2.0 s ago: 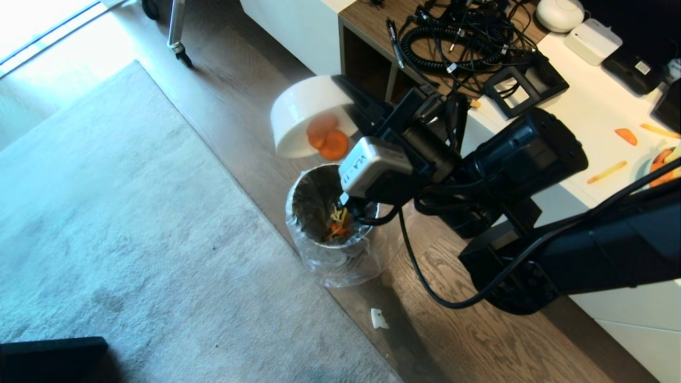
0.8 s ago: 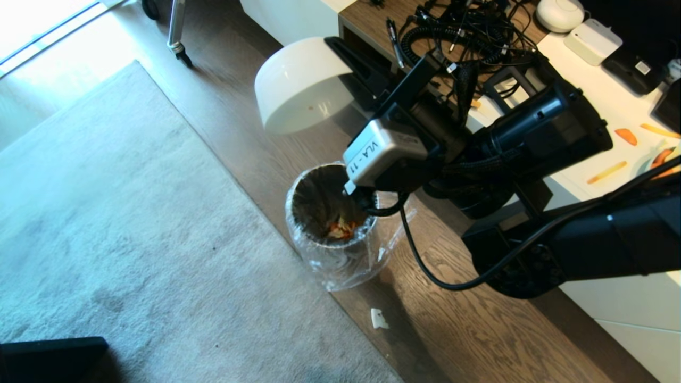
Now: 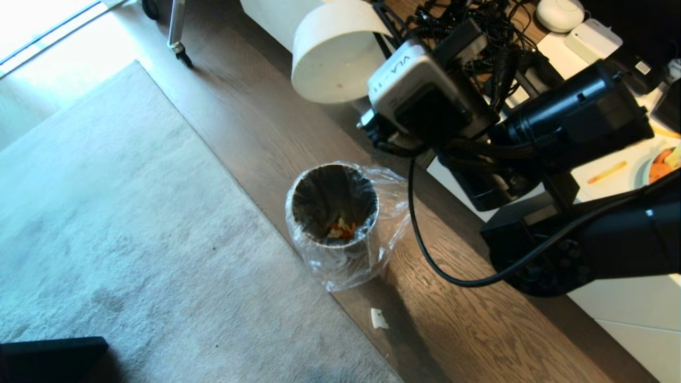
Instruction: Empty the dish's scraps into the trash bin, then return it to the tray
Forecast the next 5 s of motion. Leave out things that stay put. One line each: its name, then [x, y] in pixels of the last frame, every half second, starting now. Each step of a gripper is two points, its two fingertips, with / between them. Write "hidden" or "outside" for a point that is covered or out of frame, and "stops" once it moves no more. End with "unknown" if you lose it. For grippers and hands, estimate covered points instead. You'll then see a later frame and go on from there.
white bowl: [340, 51] [394, 50] [431, 64] [493, 77] [555, 97] [603, 133] [615, 166] [624, 246] [648, 332] [654, 370] [652, 377]
robot's right gripper: [370, 11]/[372, 9] [434, 13]/[436, 11] [472, 32]/[475, 30] [534, 55]/[537, 54] [595, 62]/[599, 60] [649, 111]/[653, 110] [653, 146]/[657, 146] [663, 231]/[666, 231] outside outside outside

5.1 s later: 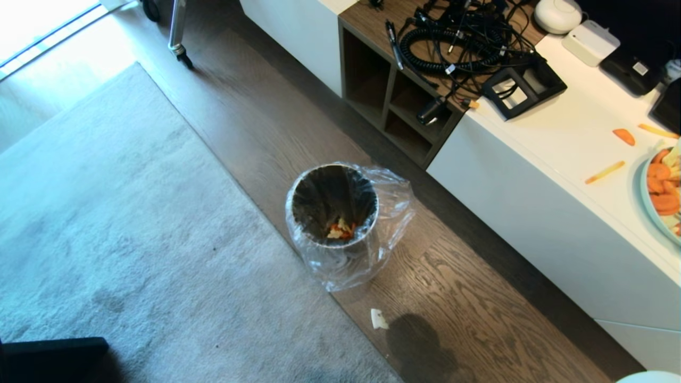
orange carrot slices: [340, 230] [340, 230] [340, 230] [340, 239] [341, 253] [343, 262] hidden hidden hidden hidden hidden

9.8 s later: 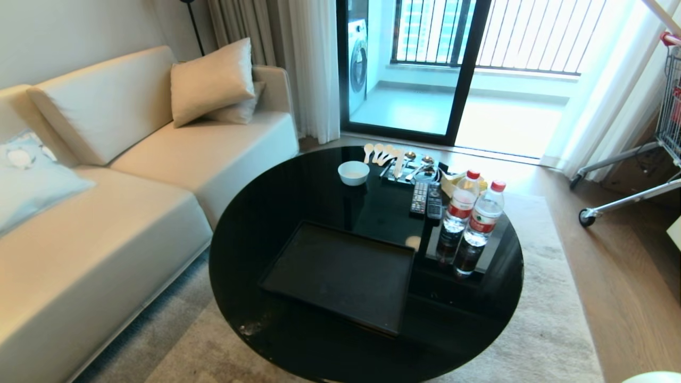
white bowl: [651, 379] [651, 379] [651, 379] [651, 379] [651, 379] [651, 379] [631, 363] [592, 333] [553, 303] [473, 287] [415, 286]
robot's right gripper: outside outside outside outside outside outside outside outside [572, 272]/[574, 271] [485, 268]/[486, 267] [435, 274]/[436, 273]

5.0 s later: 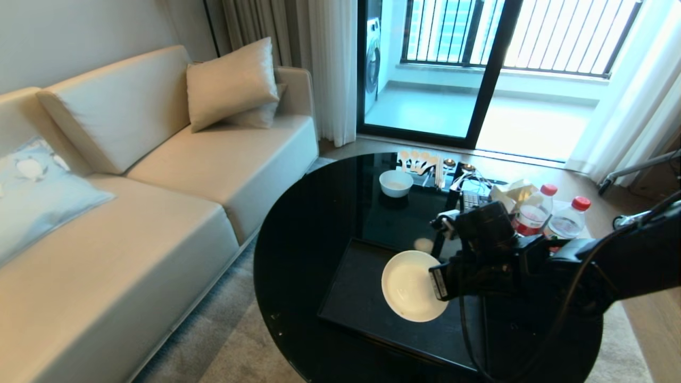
robot's right gripper: [435, 274]/[436, 273] [431, 288]/[433, 288] [431, 287]/[433, 287] [432, 280]/[434, 280] [430, 283]/[431, 283] [433, 291]/[435, 291] [425, 290]/[447, 295] [421, 269]/[456, 279] [433, 251]/[477, 261] [474, 252]/[512, 259] [542, 272]/[544, 272]

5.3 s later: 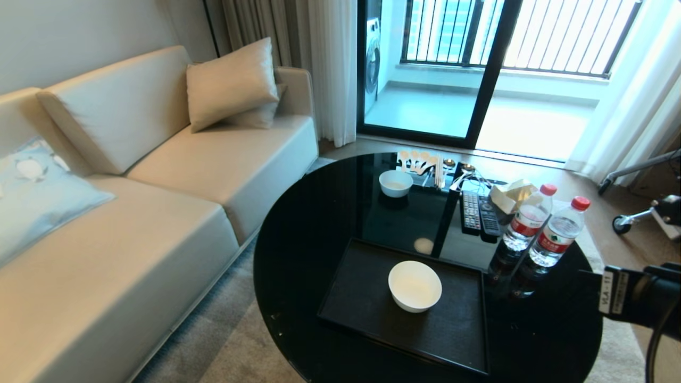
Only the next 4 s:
robot's right gripper: [576, 274]/[577, 275] [639, 306]/[641, 307] [673, 348]/[675, 348] outside outside outside stops

